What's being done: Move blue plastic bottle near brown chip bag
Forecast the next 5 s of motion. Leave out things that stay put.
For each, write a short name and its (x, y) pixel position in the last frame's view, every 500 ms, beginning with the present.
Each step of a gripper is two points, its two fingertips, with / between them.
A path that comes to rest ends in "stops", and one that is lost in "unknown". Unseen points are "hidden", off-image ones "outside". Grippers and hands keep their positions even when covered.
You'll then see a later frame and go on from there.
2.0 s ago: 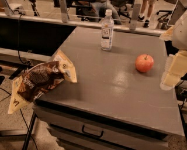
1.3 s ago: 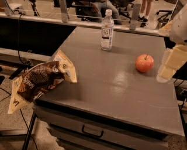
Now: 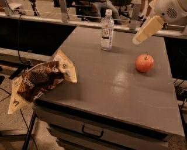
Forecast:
clear plastic bottle with white cap: (107, 31) (107, 31) (107, 31) (107, 31) (107, 31) (107, 31) (107, 31) (107, 31) (108, 30) (108, 28) (107, 26)
robot gripper: (135, 41)/(150, 5) (133, 39)/(148, 3) (122, 30)/(139, 2) (114, 28)/(133, 5) (109, 30)/(131, 10) (104, 32)/(126, 15) (102, 33)/(124, 16) (101, 32)/(119, 19) (101, 29)/(109, 23) (102, 27)/(109, 21) (101, 24)/(108, 18)

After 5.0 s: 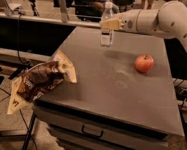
clear plastic bottle with white cap: (107, 26) (103, 28) (101, 30) (91, 38) (86, 43) (88, 45) (90, 48) (86, 51) (80, 53) (77, 55) (73, 54)
robot gripper: (101, 24)/(108, 18) (97, 25)/(104, 19) (95, 26)/(103, 20) (86, 36)/(94, 28) (80, 41)/(89, 32) (81, 45)/(90, 34) (84, 51)/(91, 36) (80, 53)/(88, 38) (73, 55)/(81, 40) (73, 61)/(79, 42) (76, 71)/(80, 40)

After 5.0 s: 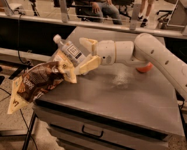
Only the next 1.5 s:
clear plastic bottle with white cap: (73, 54) (70, 56) (71, 57) (72, 57)
robot gripper: (76, 71)/(80, 40) (80, 70)/(85, 39) (89, 68)/(95, 37) (96, 66)/(102, 34)

